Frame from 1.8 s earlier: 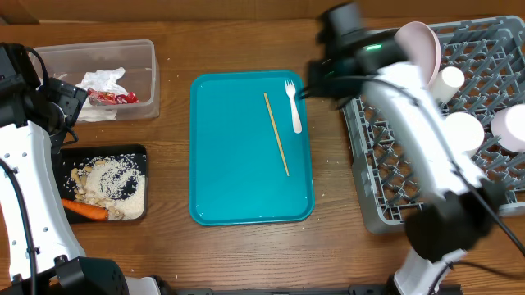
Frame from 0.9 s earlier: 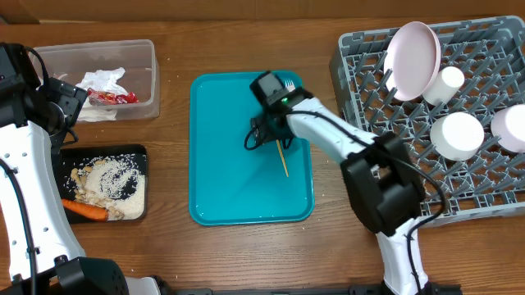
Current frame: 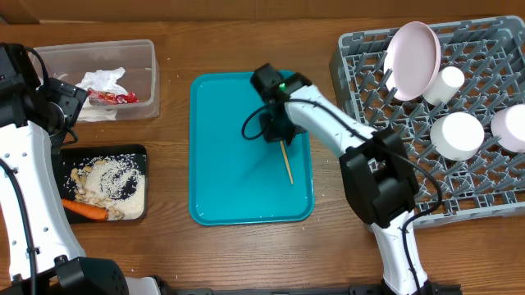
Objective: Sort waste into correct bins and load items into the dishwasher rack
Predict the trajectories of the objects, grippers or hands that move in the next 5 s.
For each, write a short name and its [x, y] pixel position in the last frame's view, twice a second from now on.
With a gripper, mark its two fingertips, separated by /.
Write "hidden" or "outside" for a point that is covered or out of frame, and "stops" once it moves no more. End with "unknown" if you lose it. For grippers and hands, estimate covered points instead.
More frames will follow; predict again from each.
wooden chopstick: [281, 143] [323, 108] [377, 86] hidden hidden hidden hidden hidden hidden hidden hidden
white plastic fork: [294, 107] [294, 107] [294, 107] [294, 107] [294, 107] [291, 107] [282, 110] [276, 112] [275, 117] stops
robot's right gripper: [284, 137]/[284, 137] [371, 73]/[371, 73] [375, 82]/[378, 82] [350, 86]/[369, 85] [270, 96]/[308, 90] [274, 115]/[305, 111] [276, 119]/[297, 116] [279, 125]/[283, 125] [278, 110]/[280, 109] [265, 117]/[290, 114] [270, 110]/[285, 108]

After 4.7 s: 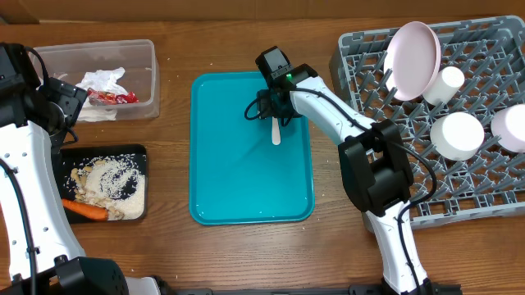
white plastic fork: [275, 118] [275, 118] [275, 118] [275, 118] [275, 118] [276, 119] [279, 127] [279, 132] [275, 137] [279, 140] [280, 141]
robot's right gripper: [267, 113]/[288, 111] [270, 110]/[285, 108] [271, 111]/[280, 109] [272, 110]/[286, 108] [273, 113]/[285, 110] [277, 116]/[279, 115] [281, 109]/[288, 109] [283, 142]/[295, 141] [276, 149]/[279, 148] [287, 127]/[293, 126] [275, 157]/[290, 155]

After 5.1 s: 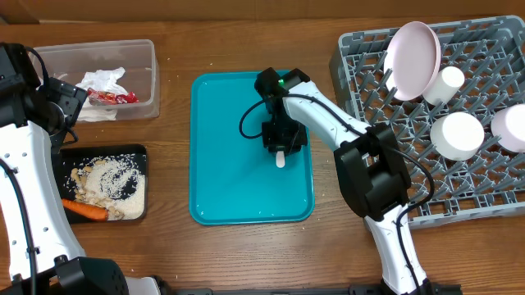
white plastic fork: [280, 141] [274, 144] [315, 102] [340, 95] [354, 90] [353, 87] stops
robot's right gripper: [278, 157]/[287, 156] [278, 161]/[279, 160] [347, 88]/[348, 88] [367, 78]/[377, 77] [358, 91]/[383, 93] [382, 133]/[408, 139] [367, 169]/[410, 187] [350, 151]/[387, 158] [353, 171]/[389, 160] [368, 172]/[410, 164] [368, 173]/[411, 163]

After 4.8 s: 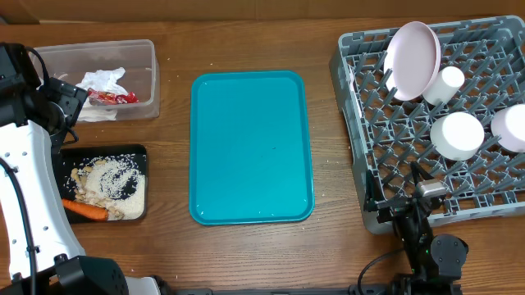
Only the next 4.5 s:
robot's left gripper: [57, 147]/[75, 103] [59, 146]/[77, 102] [65, 154]/[87, 112] [131, 138]/[165, 122] [144, 175]/[181, 170] [154, 173]/[194, 177] stops

